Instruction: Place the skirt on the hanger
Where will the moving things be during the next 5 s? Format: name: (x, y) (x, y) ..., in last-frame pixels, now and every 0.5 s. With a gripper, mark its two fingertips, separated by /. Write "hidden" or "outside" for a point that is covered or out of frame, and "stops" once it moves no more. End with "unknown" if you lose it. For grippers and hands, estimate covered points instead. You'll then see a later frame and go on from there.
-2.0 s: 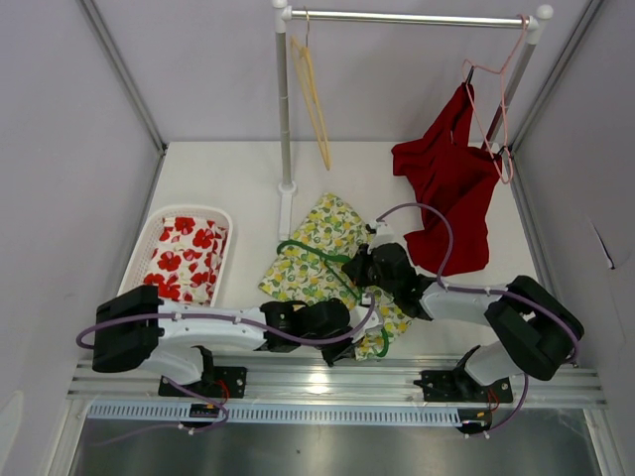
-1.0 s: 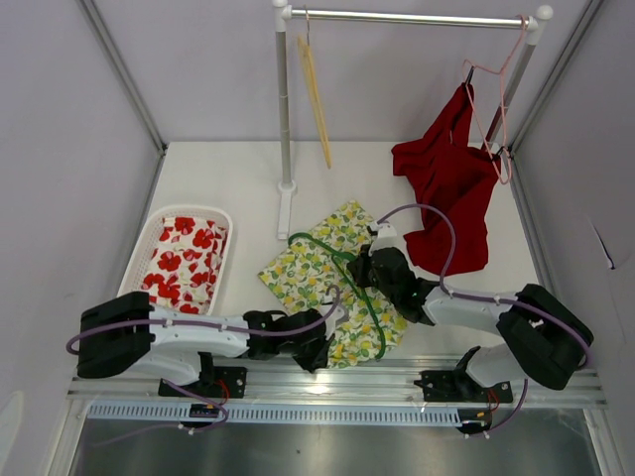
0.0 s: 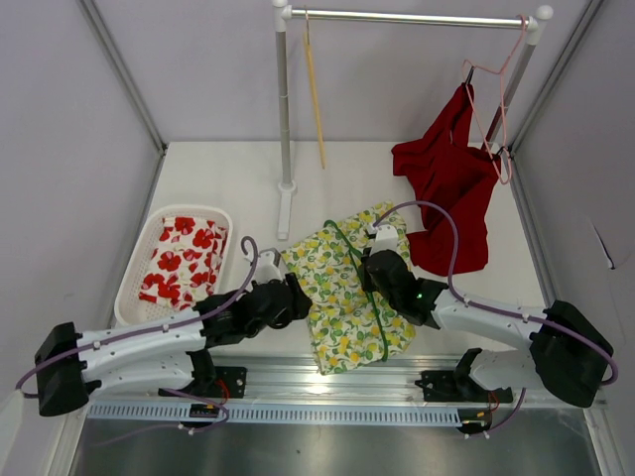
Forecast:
lemon-print skirt: (352, 285) (351, 284) (348, 283) (342, 283) (338, 282) (336, 281) (333, 284) (341, 291) (352, 276) (379, 249) (409, 190)
green hanger: (361, 284) (360, 283) (359, 283) (357, 281) (350, 278) (346, 270) (346, 263) (354, 278) (365, 258) (396, 223) (431, 161)
robot's left gripper: (290, 303)/(309, 300) (293, 312)/(311, 305) (305, 303)/(305, 303) (291, 292)/(291, 292) (290, 291)/(290, 291) (288, 278)/(288, 278) (282, 278)/(282, 278) (282, 302)/(282, 302) (290, 291)/(300, 287) (285, 262)/(296, 262) (284, 258)/(296, 259)
robot's right gripper: (363, 268)/(363, 268) (361, 267)/(361, 267) (359, 267)/(359, 267) (354, 265)/(354, 265) (344, 259)/(344, 259) (343, 248)/(343, 248) (339, 231)/(339, 231) (347, 254)/(347, 254) (355, 241)/(355, 241) (396, 201)/(396, 201) (437, 142)/(437, 142)

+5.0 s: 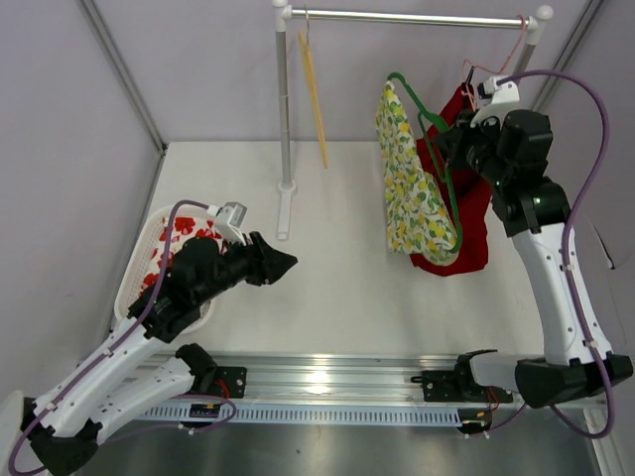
lemon-print skirt: (412, 184) (393, 119) (403, 83) (400, 94) (405, 107) (429, 140) (423, 135) (419, 128) (415, 133) (422, 131) (417, 129)
green hanger: (435, 155) (433, 82) (435, 62) (434, 69) (439, 79) (446, 96) (442, 95) stops
robot's left gripper: (284, 257)/(296, 259) (289, 257)/(301, 259) (290, 253)/(302, 255) (291, 253)/(302, 255) (291, 253)/(302, 255) (291, 253)/(303, 256) (291, 250)/(304, 252) (254, 226)/(275, 223) (187, 258)/(208, 242) (193, 272)/(210, 259) (198, 261)/(198, 261)
robot's right gripper: (437, 137)/(437, 137) (436, 68)/(436, 68) (437, 43)/(437, 43) (434, 49)/(434, 49) (432, 53)/(432, 53) (431, 53)/(448, 53) (448, 67)/(479, 73) (419, 134)/(447, 139) (366, 237)/(391, 234) (363, 248)/(389, 244) (365, 248)/(388, 244)

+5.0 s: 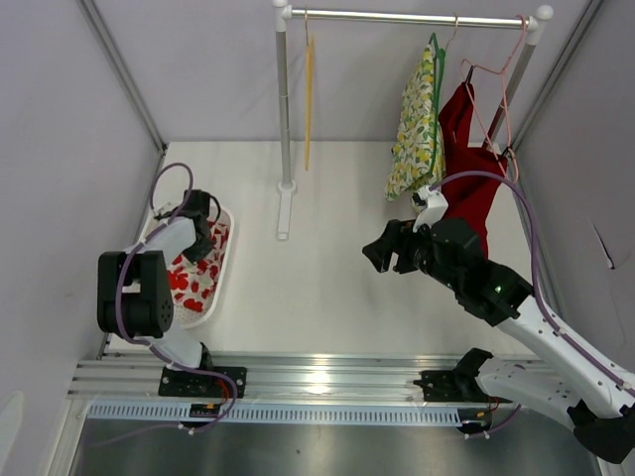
white skirt with red flowers: (189, 260) (193, 252) (208, 207) (253, 234) (301, 242) (307, 233) (304, 244) (301, 256) (299, 265) (315, 241) (331, 219)
robot's left gripper: (197, 260)/(197, 260) (172, 207)/(172, 207) (190, 152)/(190, 152) (257, 176)/(257, 176) (318, 188)/(318, 188) (320, 187)/(320, 187) (321, 187)/(321, 187) (311, 198)/(311, 198) (287, 230)/(287, 230) (298, 186)/(298, 186) (298, 228)/(300, 227)
robot's right gripper: (364, 248)/(388, 244) (358, 248)/(380, 244) (358, 244)/(381, 240) (362, 242)/(386, 238) (368, 241)/(391, 238) (334, 285)/(353, 279) (329, 274)/(349, 270) (327, 273)/(339, 272) (365, 245)/(365, 245) (382, 167)/(382, 167) (392, 217)/(392, 217)

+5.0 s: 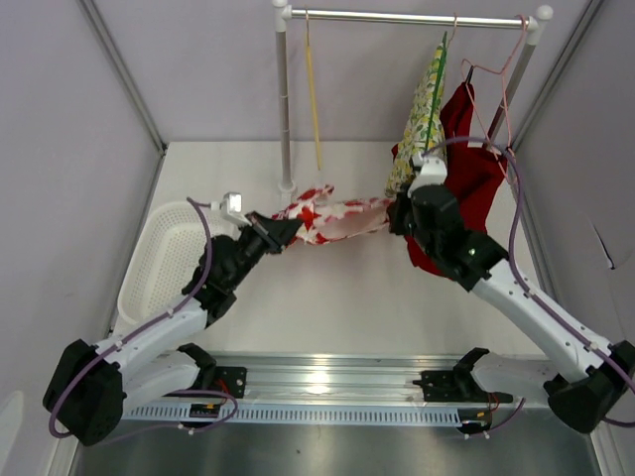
white skirt with red flowers: (330, 217) (343, 258) (349, 270) (350, 271) (351, 272) (350, 273) (350, 273) (350, 273) (348, 275) (342, 280) (340, 282)
robot's left gripper: (300, 219)/(300, 219) (281, 269)/(292, 265) (324, 258)/(340, 259) (357, 272)/(370, 276) (355, 295)/(356, 295) (329, 303)/(329, 303) (325, 294)/(339, 298) (351, 294)/(368, 301) (351, 303)/(356, 305) (322, 318)/(322, 318) (300, 332)/(300, 332)
robot's right gripper: (391, 208)/(391, 208) (391, 290)/(401, 290) (398, 294)/(416, 296) (402, 292)/(416, 294) (400, 295)/(413, 297) (400, 294)/(413, 296) (393, 292)/(408, 294) (399, 287)/(414, 291) (400, 288)/(416, 292) stops

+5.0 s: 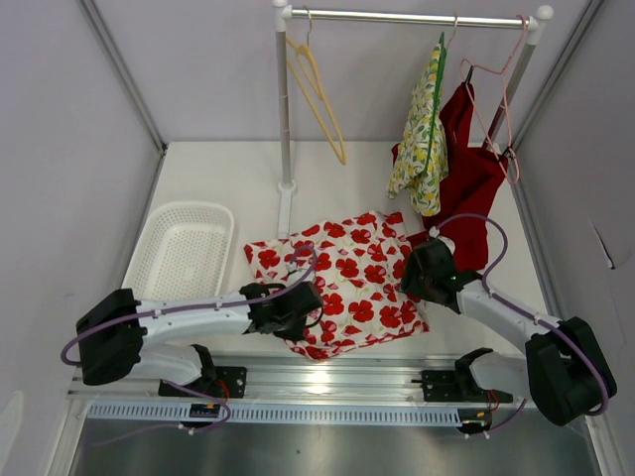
white skirt with red flowers: (340, 283) (340, 285) (340, 285) (339, 286) (340, 286) (341, 286) (344, 282) (349, 277) (351, 276) (357, 267) (353, 266)
robot's left gripper: (298, 334)/(299, 334) (286, 308)/(305, 306) (253, 292)/(271, 284) (252, 287)/(258, 284) (242, 282)/(243, 281) (248, 280)/(259, 275) (261, 268)/(261, 268) (268, 250)/(268, 250) (275, 239)/(275, 239) (286, 221)/(286, 221) (281, 225)/(284, 224)
robot's right gripper: (401, 286)/(420, 291) (397, 283)/(420, 289) (391, 276)/(414, 282) (390, 276)/(413, 281) (397, 271)/(420, 278) (399, 262)/(421, 271) (405, 267)/(406, 267) (413, 258)/(413, 258) (415, 258)/(415, 258) (421, 255)/(421, 255) (413, 259)/(424, 263)

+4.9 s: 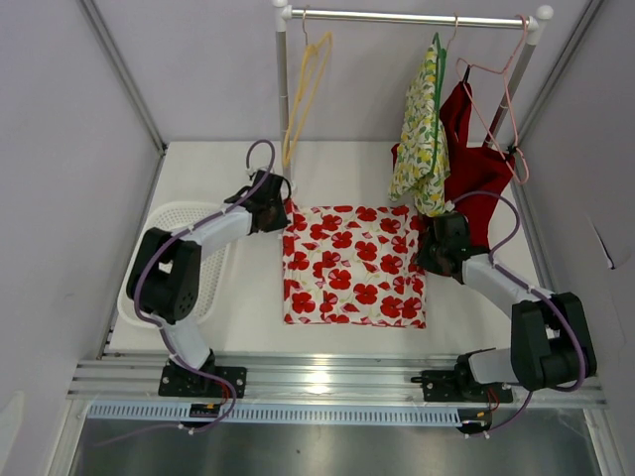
white skirt with red flowers: (353, 266) (353, 266) (353, 266) (348, 267) stops
robot's left gripper: (282, 225)/(284, 224) (271, 223)/(286, 220) (284, 255)/(294, 255) (275, 257)/(275, 257) (268, 263)/(268, 263) (271, 262)/(271, 262) (268, 261)/(268, 261) (263, 248)/(276, 246) (259, 140)/(283, 134) (301, 86)/(332, 82) (302, 84)/(328, 82)
robot's right gripper: (415, 259)/(422, 262) (410, 258)/(431, 266) (411, 263)/(432, 271) (412, 264)/(433, 272) (412, 271)/(430, 278) (416, 275)/(421, 277) (426, 273)/(426, 273) (424, 270)/(426, 271) (416, 261)/(436, 270) stops

